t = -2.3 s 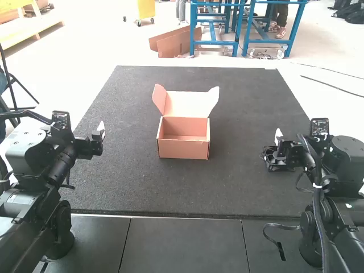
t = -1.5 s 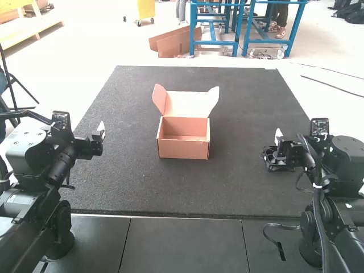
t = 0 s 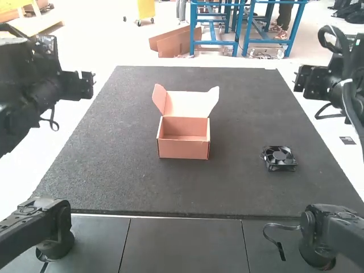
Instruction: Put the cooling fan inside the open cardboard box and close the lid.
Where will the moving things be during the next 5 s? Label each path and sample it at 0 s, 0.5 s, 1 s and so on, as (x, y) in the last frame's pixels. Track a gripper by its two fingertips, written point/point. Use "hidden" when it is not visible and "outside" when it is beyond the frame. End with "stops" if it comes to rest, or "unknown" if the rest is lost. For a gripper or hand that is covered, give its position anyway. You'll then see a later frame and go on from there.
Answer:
black cooling fan: (279, 158) (279, 158) (279, 158) (279, 158) (279, 158) (279, 158) (279, 158) (283, 159) (285, 156) (288, 123) (251, 103)
robot's left gripper: (64, 71)/(99, 75) (71, 74)/(104, 79) (76, 79)/(108, 82) (79, 81)/(110, 83) (81, 82)/(111, 82) (81, 82)/(111, 82) (81, 82)/(111, 82) (81, 79)/(111, 78) (81, 80)/(111, 79) (81, 81)/(111, 81) (83, 90)/(113, 89)
robot's right gripper: (297, 76)/(332, 77) (293, 75)/(326, 79) (288, 100)/(319, 103) (295, 126)/(324, 127) (291, 143)/(318, 144) (291, 153)/(318, 155) (290, 155)/(316, 157) (292, 159)/(312, 161) (299, 160)/(299, 160) (306, 117)/(306, 117) (272, 100)/(272, 100)

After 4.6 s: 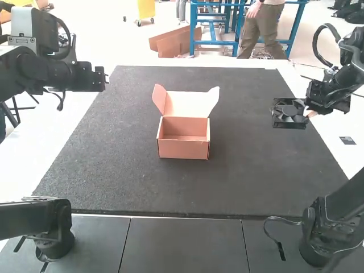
black cooling fan: (289, 113) (242, 101) (195, 114) (180, 119) (184, 121) (188, 135) (188, 139) stops
robot's left gripper: (81, 82)/(111, 81) (83, 90)/(113, 89) (83, 90)/(113, 90) (81, 90)/(111, 89) (81, 90)/(111, 90) (81, 89)/(111, 88) (88, 91)/(116, 91) (107, 87)/(134, 88) (120, 88)/(144, 89) (126, 87)/(149, 87) (130, 87)/(153, 88)
robot's right gripper: (306, 114)/(306, 114) (261, 99)/(261, 99) (209, 112)/(209, 112) (194, 118)/(194, 118) (199, 120)/(199, 120) (197, 128)/(199, 129) (177, 97)/(197, 106) (211, 73)/(233, 78) (208, 74)/(229, 77) (206, 76)/(226, 79) (207, 80)/(227, 83)

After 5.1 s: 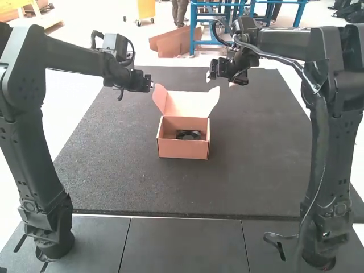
robot's left gripper: (133, 86)/(155, 87) (142, 86)/(163, 88) (141, 87)/(163, 89) (141, 88)/(163, 89) (141, 89)/(163, 90) (141, 85)/(163, 86) (146, 92)/(168, 94) (144, 88)/(167, 89) (149, 90)/(172, 93) (147, 96)/(170, 99) (126, 73)/(152, 75)
robot's right gripper: (208, 80)/(229, 83) (211, 84)/(228, 86) (212, 90)/(224, 92) (216, 89)/(220, 90) (215, 89)/(215, 89) (207, 89)/(207, 89) (208, 90)/(208, 90) (202, 98)/(202, 98) (203, 101)/(203, 101) (207, 111)/(207, 111) (206, 110)/(206, 110)

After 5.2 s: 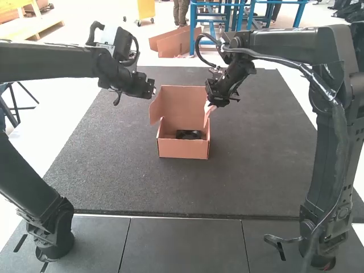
small cardboard box with lid: (183, 122) (183, 121) (183, 121) (184, 122) (186, 125) (188, 129) (190, 132) (190, 131) (190, 131) (190, 132) (190, 137)
robot's left gripper: (132, 89)/(157, 93) (137, 91)/(161, 96) (127, 85)/(153, 89) (140, 96)/(164, 104) (141, 101)/(164, 109) (136, 115)/(159, 124) (132, 112)/(156, 121) (130, 110)/(154, 120) (126, 76)/(151, 84) (154, 80)/(178, 91) (163, 100)/(185, 113)
robot's right gripper: (207, 110)/(207, 110) (208, 109)/(208, 109) (209, 109)/(209, 109) (209, 109)/(209, 109) (210, 115)/(210, 115) (215, 128)/(215, 128) (214, 126)/(214, 126) (214, 125)/(214, 125) (202, 125)/(222, 125) (215, 79)/(237, 80) (226, 73)/(249, 74)

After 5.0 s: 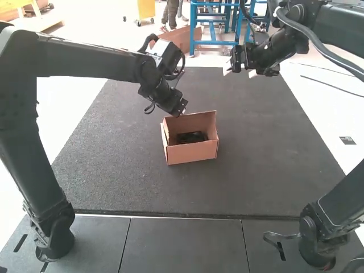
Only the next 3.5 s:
robot's left gripper: (163, 100)/(185, 113) (164, 121)/(185, 135) (165, 122)/(186, 136) (135, 43)/(163, 49) (101, 45)/(132, 54) (76, 78)/(111, 84) (80, 100)/(113, 107) (87, 117)/(118, 125)
robot's right gripper: (226, 73)/(249, 74) (237, 79)/(262, 80) (248, 83)/(273, 85) (255, 63)/(281, 65) (276, 55)/(305, 56) (276, 85)/(305, 85) (279, 107)/(308, 107) (277, 124)/(306, 123)

